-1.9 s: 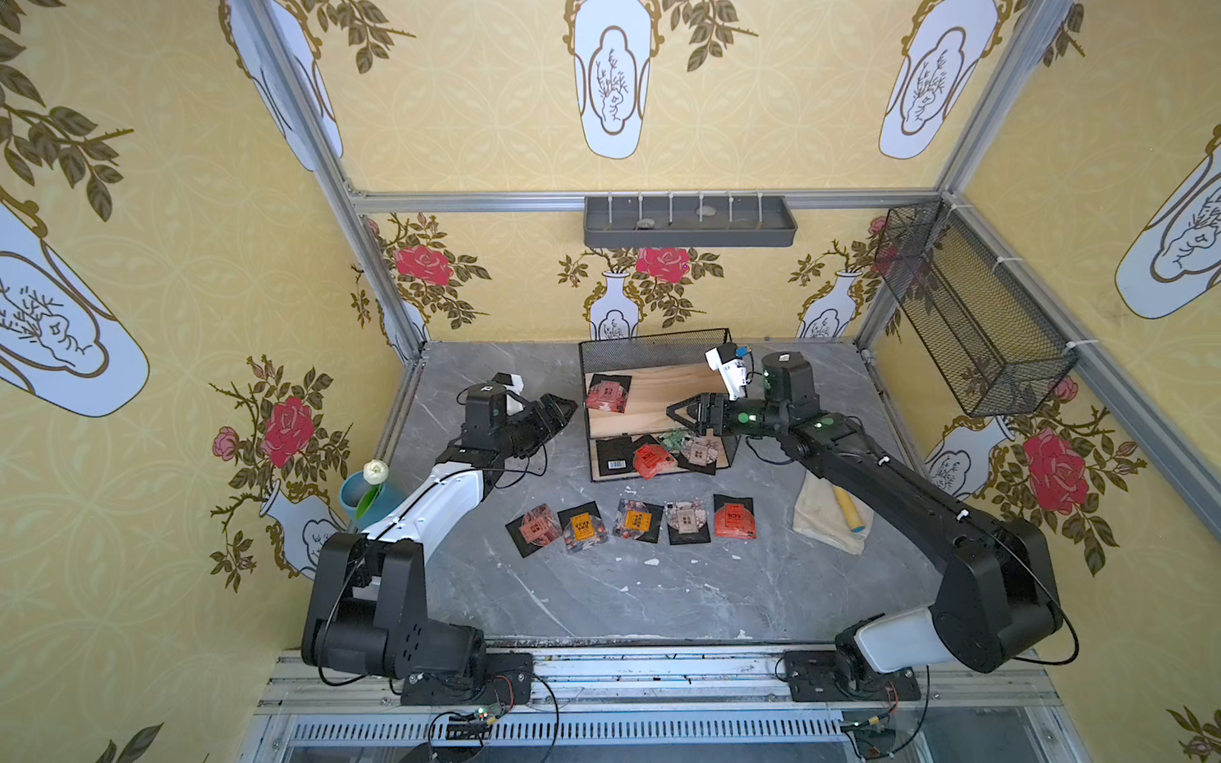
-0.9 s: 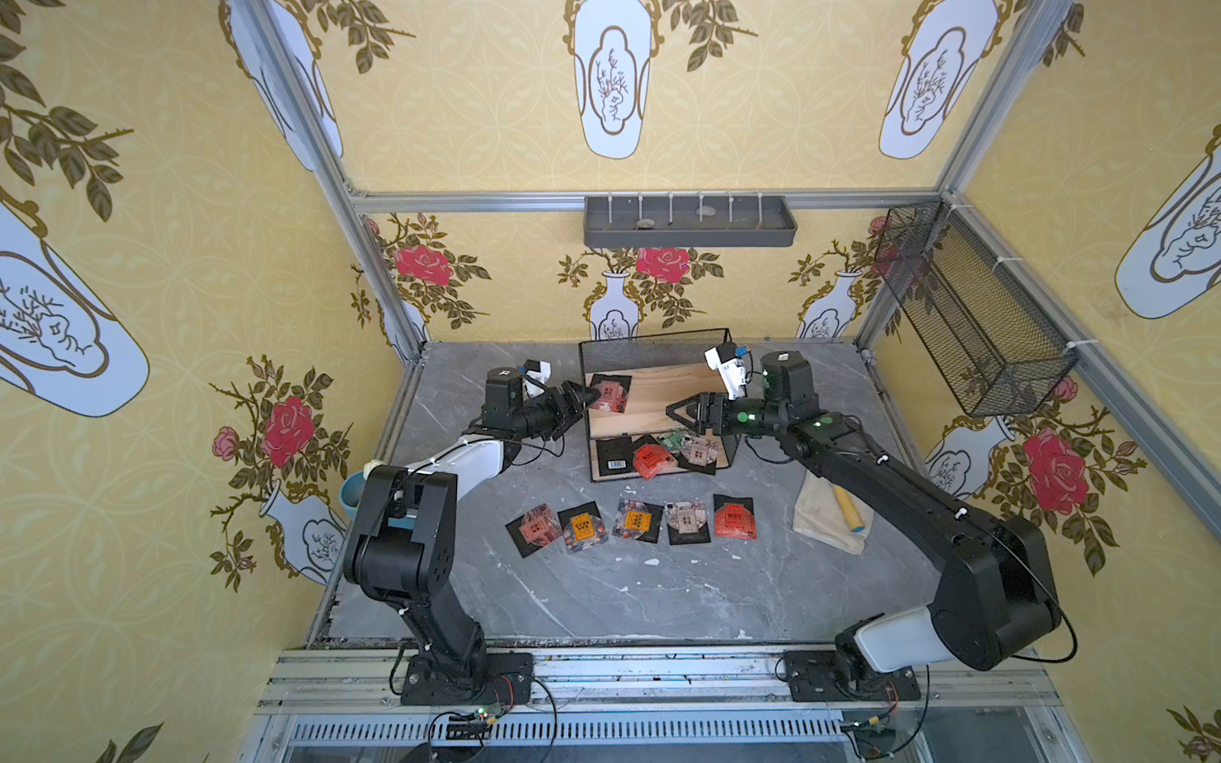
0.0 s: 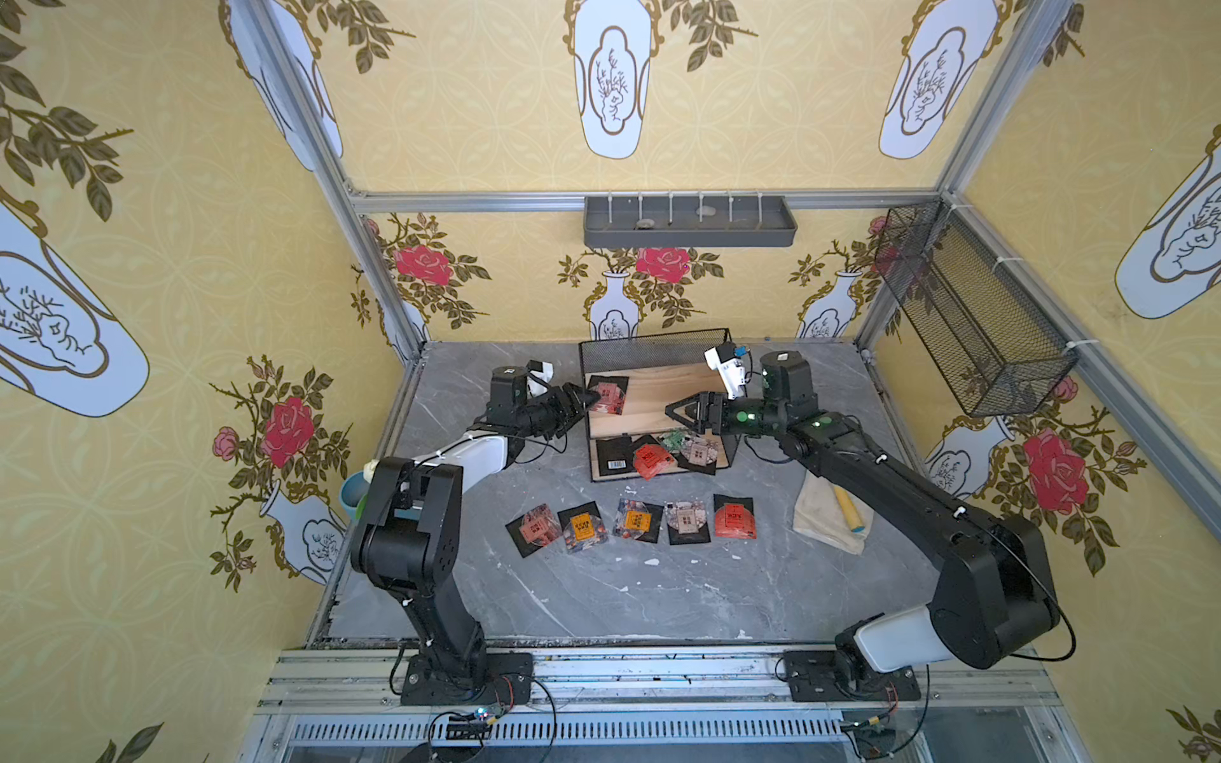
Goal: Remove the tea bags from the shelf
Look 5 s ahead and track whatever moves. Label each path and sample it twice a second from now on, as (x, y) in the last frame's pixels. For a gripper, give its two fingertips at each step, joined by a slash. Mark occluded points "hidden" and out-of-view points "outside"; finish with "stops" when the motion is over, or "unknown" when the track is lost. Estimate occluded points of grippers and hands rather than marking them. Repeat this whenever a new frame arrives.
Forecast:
black tea bag with dark pink label: (607, 395) (602, 398) (598, 400) (597, 401) (599, 398) (587, 402) (571, 418) (555, 443) (543, 461) (538, 469) (538, 479)
robot's left gripper: (584, 411)/(598, 396) (582, 406)/(589, 399) (575, 406)/(579, 401) (572, 411)/(575, 406) (577, 406)/(578, 405) (572, 407)/(572, 407) (542, 419)/(542, 419) (534, 444)/(534, 444) (534, 459)/(534, 459) (524, 472)/(524, 472) (513, 484)/(520, 478)

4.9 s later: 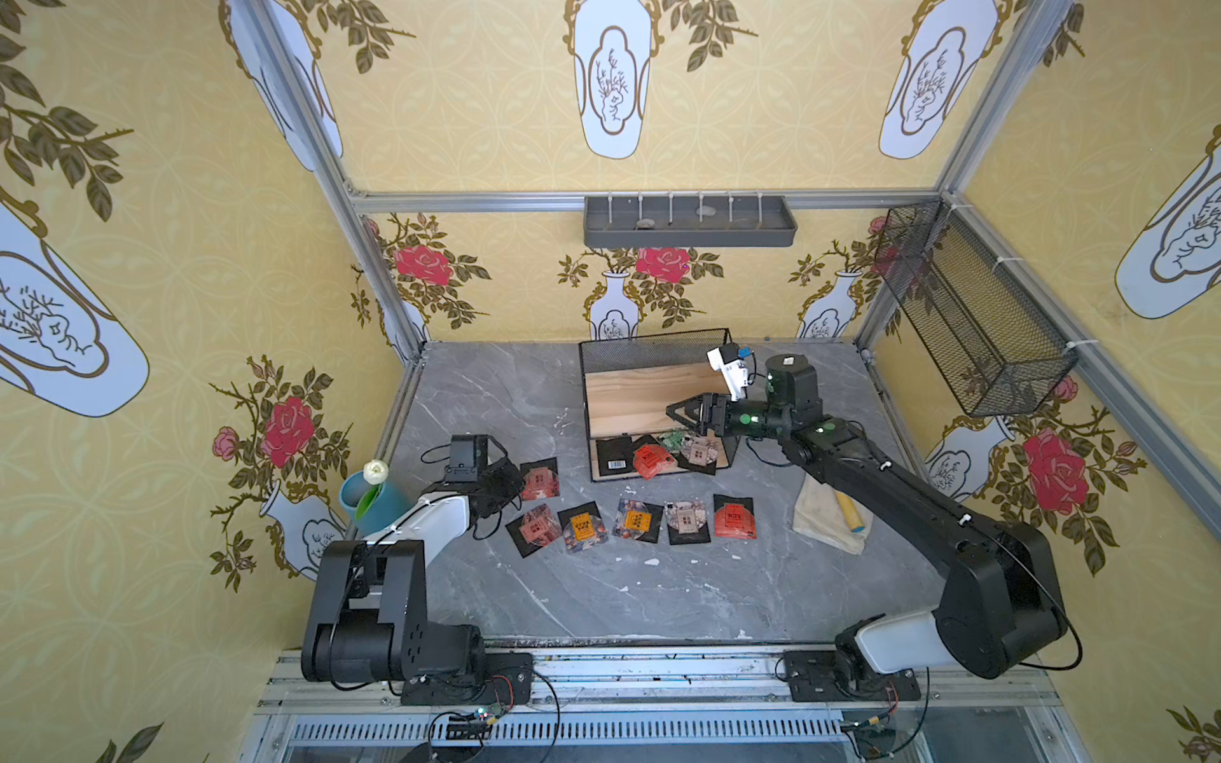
robot's left gripper: (515, 484)/(520, 479) (508, 486)/(528, 470) (530, 477)/(555, 462) (541, 486)/(568, 474) (555, 493)/(581, 482) stops
robot's right gripper: (668, 410)/(685, 410) (668, 412)/(686, 412) (667, 450)/(693, 439) (663, 475)/(691, 455) (670, 490)/(700, 471) (670, 487)/(701, 467) (668, 475)/(698, 454) (675, 487)/(704, 466) (676, 478)/(706, 463) (668, 465)/(699, 455) (670, 459)/(700, 451)

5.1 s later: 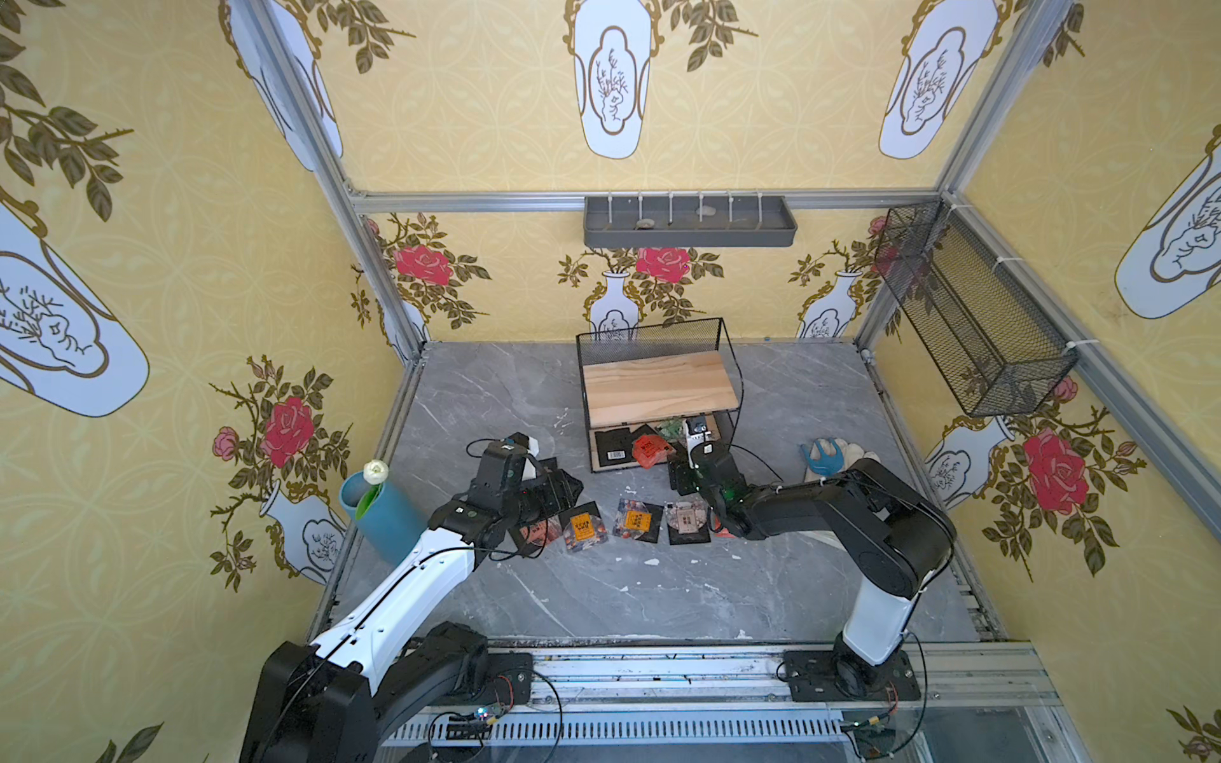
robot's right gripper: (670, 458)/(700, 450) (675, 453)/(696, 449) (688, 450)/(688, 450) (683, 447)/(694, 446) (699, 443)/(719, 452) (706, 456)/(715, 469) (710, 452)/(714, 464) stops

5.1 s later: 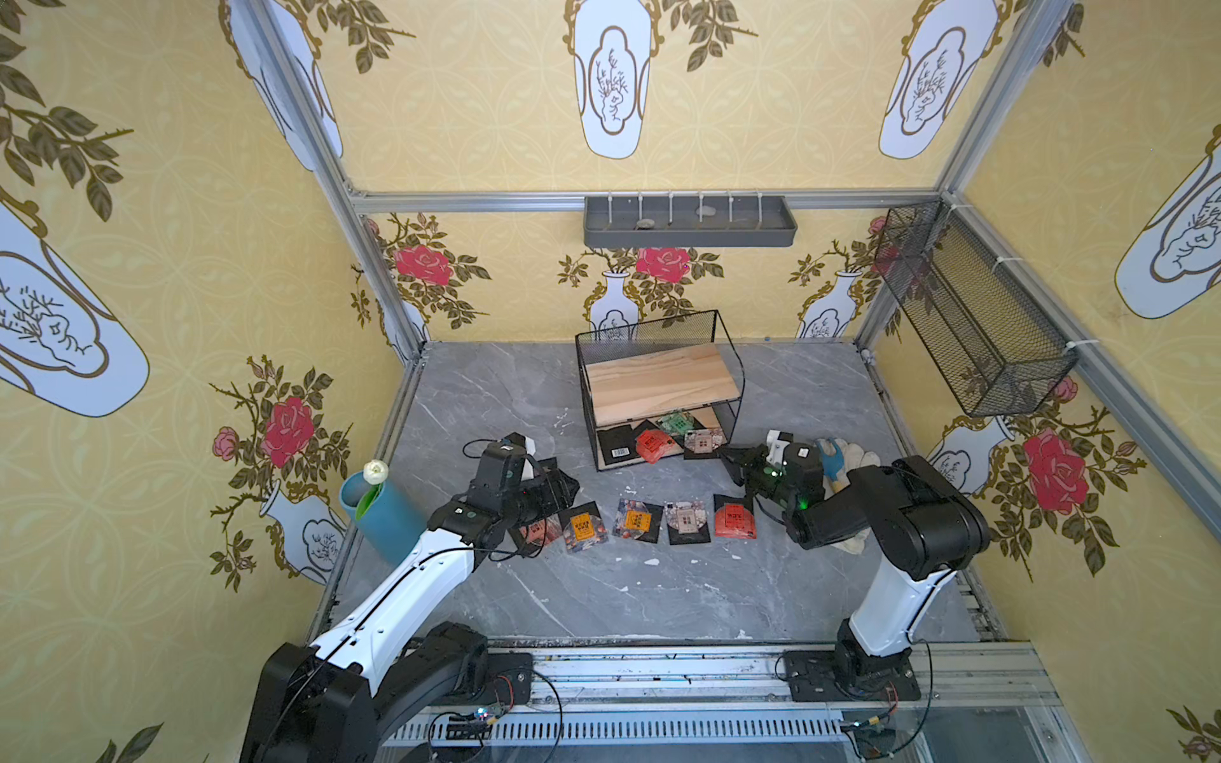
black tea bag with pale pink label: (704, 443) (715, 456) (731, 469) (731, 471) (732, 473) (733, 475) (733, 475) (733, 475) (733, 475) (733, 475) hidden
robot's left gripper: (552, 497)/(578, 485) (553, 496)/(578, 484) (553, 497)/(578, 486) (553, 497)/(578, 485) (553, 496)/(579, 484) (564, 495)/(585, 486) (586, 477)/(606, 471) (605, 445)/(620, 442) (598, 432)/(612, 429) (581, 421)/(595, 419) (579, 418)/(594, 415)
robot's right gripper: (719, 450)/(719, 451) (731, 456)/(731, 457) (747, 475)/(747, 475) (746, 480)/(746, 481) (749, 469)/(753, 483) (753, 463)/(758, 479) (740, 452)/(748, 465) (734, 457)/(742, 470) (728, 460)/(736, 471) (696, 457)/(706, 466) (665, 458)/(674, 468)

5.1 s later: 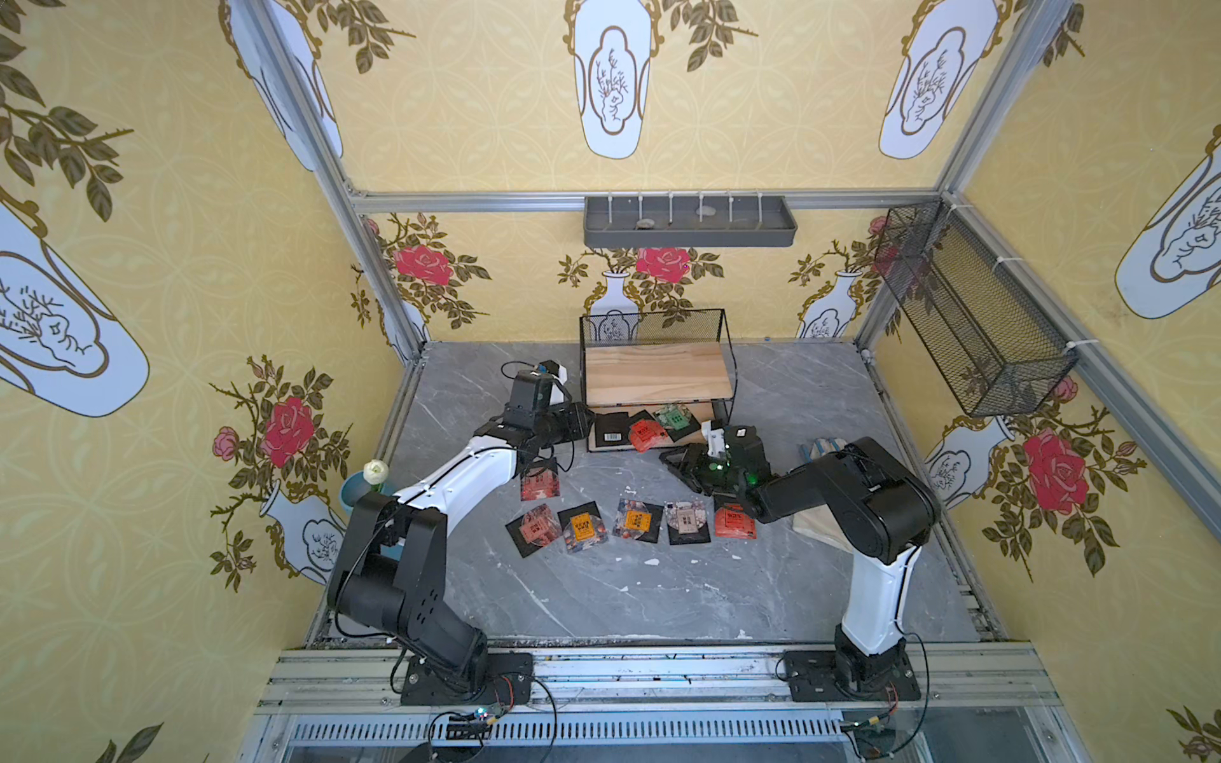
black tea bag with red label: (645, 431) (645, 431) (645, 431) (643, 427) (649, 431) (651, 437) (656, 450) (677, 469) (683, 471) stops
robot's left gripper: (578, 419)/(593, 416) (569, 441)/(585, 437) (563, 447)/(579, 443) (561, 451)/(578, 447) (560, 451)/(577, 446) (560, 453)/(576, 448) (561, 455)/(577, 450) (564, 456)/(580, 452) stops
robot's right gripper: (661, 456)/(669, 466) (645, 450)/(650, 460) (641, 445)/(645, 453) (640, 444)/(640, 445) (644, 447)/(644, 447) (648, 450)/(649, 451) (658, 464)/(658, 465) (678, 483)/(678, 483) (687, 486)/(687, 487) (692, 486)/(695, 490) (697, 477)/(706, 486)

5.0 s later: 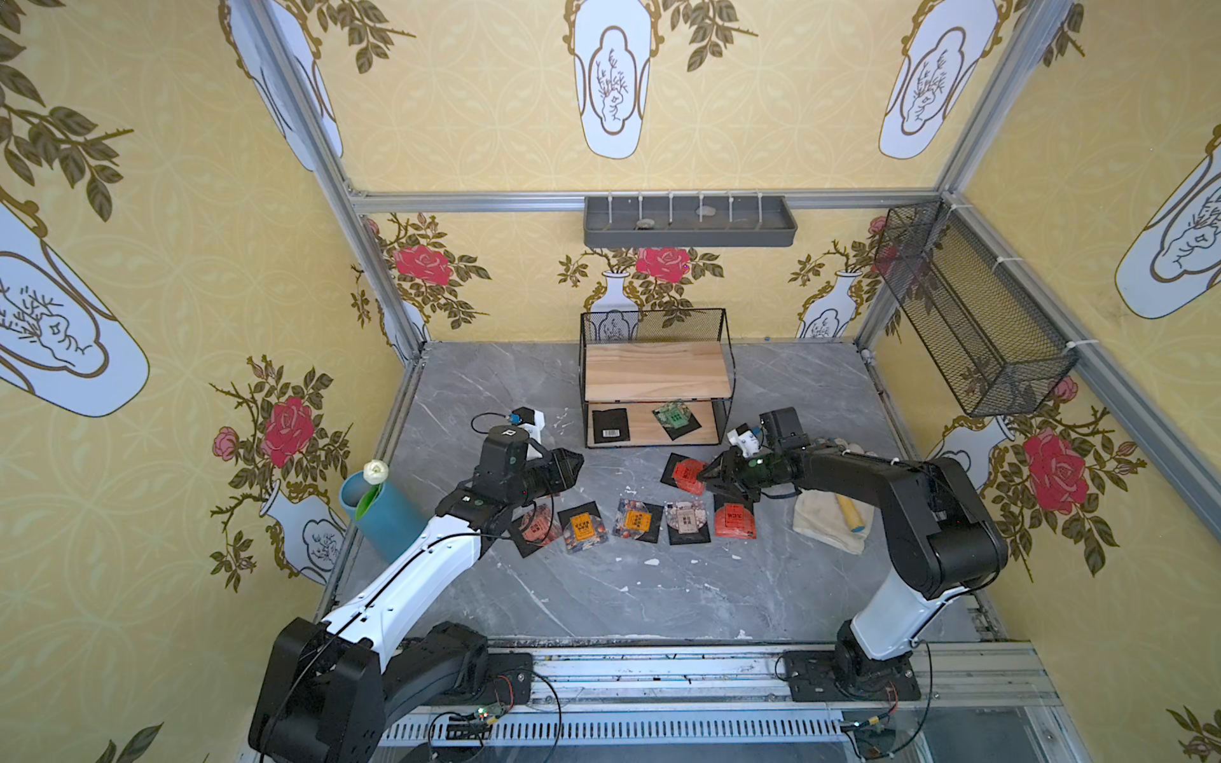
robot's left gripper: (566, 463)/(582, 459) (566, 466)/(582, 461) (561, 472)/(578, 467) (556, 475)/(573, 471) stops
robot's right gripper: (697, 477)/(706, 487) (679, 474)/(689, 476) (661, 470)/(662, 469) (636, 433)/(643, 433) (632, 430)/(641, 432) (636, 431)/(645, 440) (629, 431)/(634, 446) (626, 427)/(627, 438) (624, 424)/(624, 432) (629, 429)/(631, 441) (632, 445)/(640, 453)

